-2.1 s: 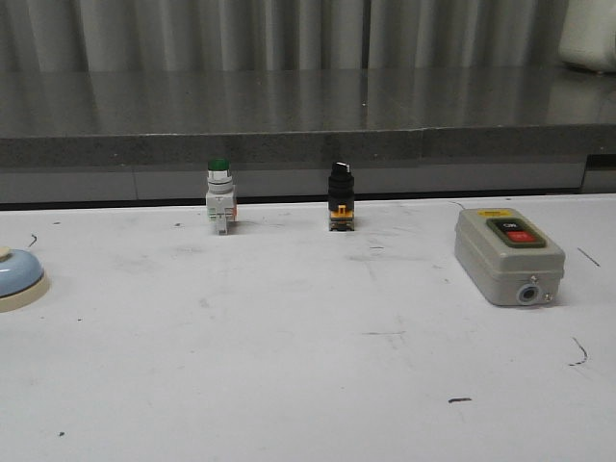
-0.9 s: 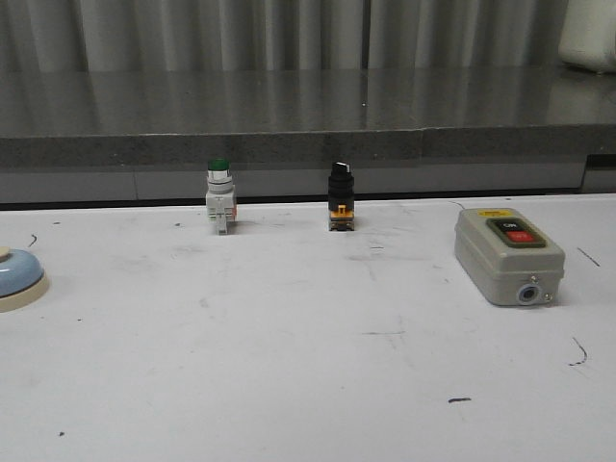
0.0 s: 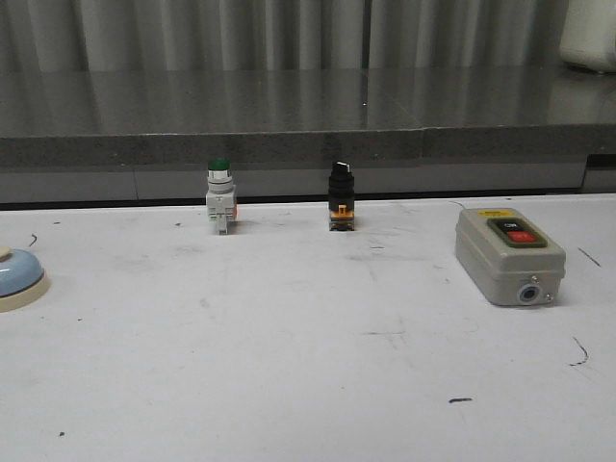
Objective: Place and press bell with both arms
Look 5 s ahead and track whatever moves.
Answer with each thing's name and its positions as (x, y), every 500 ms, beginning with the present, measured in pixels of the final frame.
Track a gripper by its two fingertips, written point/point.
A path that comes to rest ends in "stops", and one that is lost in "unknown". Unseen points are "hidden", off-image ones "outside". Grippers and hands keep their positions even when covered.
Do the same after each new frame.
blue call bell with cream base: (8, 280) (8, 280) (8, 280) (7, 280) (6, 280) (6, 280) (67, 254) (129, 228) (279, 252) (291, 291) (292, 295)
robot's left gripper: outside outside outside outside outside/(10, 253) outside/(35, 294) outside/(29, 297) (104, 238)/(154, 244) (269, 253)/(317, 267) (272, 288)/(325, 308) (265, 235)/(323, 251)

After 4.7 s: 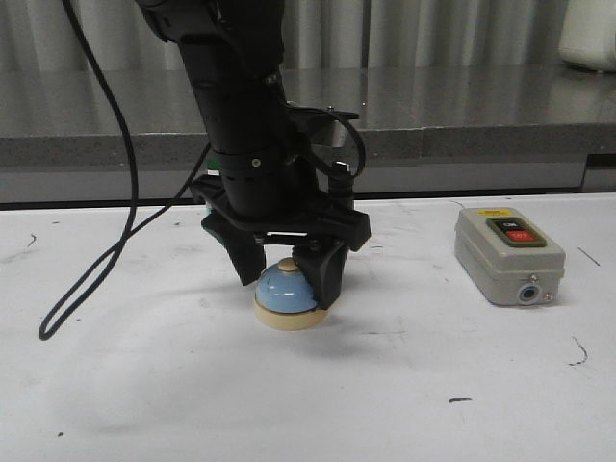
robot's left gripper: (270, 288)/(325, 309) (231, 128)/(297, 134) outside/(22, 14) outside stops
robot's right gripper: outside outside outside outside outside (582, 22)/outside (377, 63)/(378, 63) (320, 162)/(320, 162) (293, 262)/(293, 262) (311, 98)/(311, 98) outside

